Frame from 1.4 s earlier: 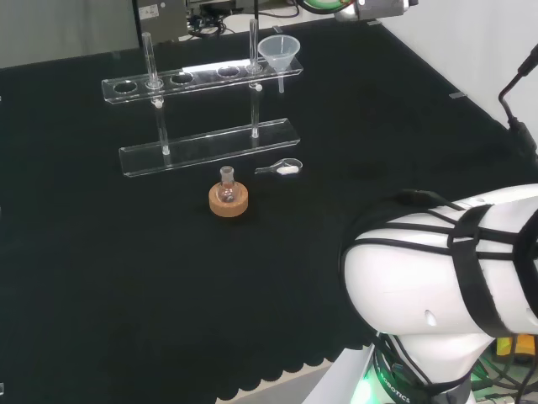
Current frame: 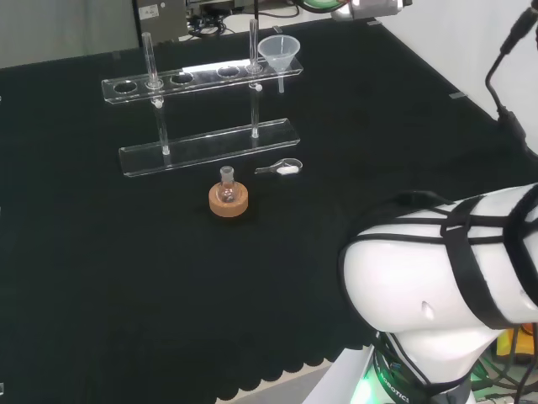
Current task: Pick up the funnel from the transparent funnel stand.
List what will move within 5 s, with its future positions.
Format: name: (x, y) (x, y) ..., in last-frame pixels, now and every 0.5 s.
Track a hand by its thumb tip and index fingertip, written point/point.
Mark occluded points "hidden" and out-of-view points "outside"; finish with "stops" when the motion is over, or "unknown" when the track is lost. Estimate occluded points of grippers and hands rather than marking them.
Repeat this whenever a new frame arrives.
robot hand: outside outside outside outside outside (277, 29)/(280, 0) (276, 44)/(278, 0) (274, 54)/(274, 2) (274, 60)/(274, 6) (273, 63)/(274, 10) (272, 67)/(274, 16)

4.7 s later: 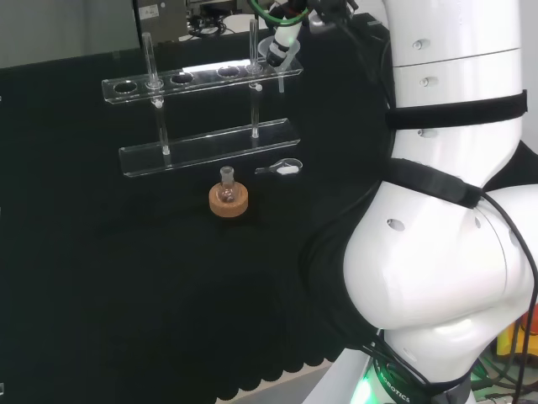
translucent plastic funnel: (279, 55) (279, 55) (279, 55) (279, 55) (279, 55) (279, 55) (279, 55) (279, 55) (278, 52) (279, 46) (279, 38)
robot hand: (272, 64)/(274, 11) (273, 69)/(274, 18) (273, 70)/(273, 22) (273, 72)/(272, 24) (274, 74)/(273, 27) (276, 74)/(274, 27) (279, 75)/(275, 29) (282, 73)/(276, 31) (282, 70)/(277, 30) (282, 64)/(277, 25) (284, 56)/(277, 18)

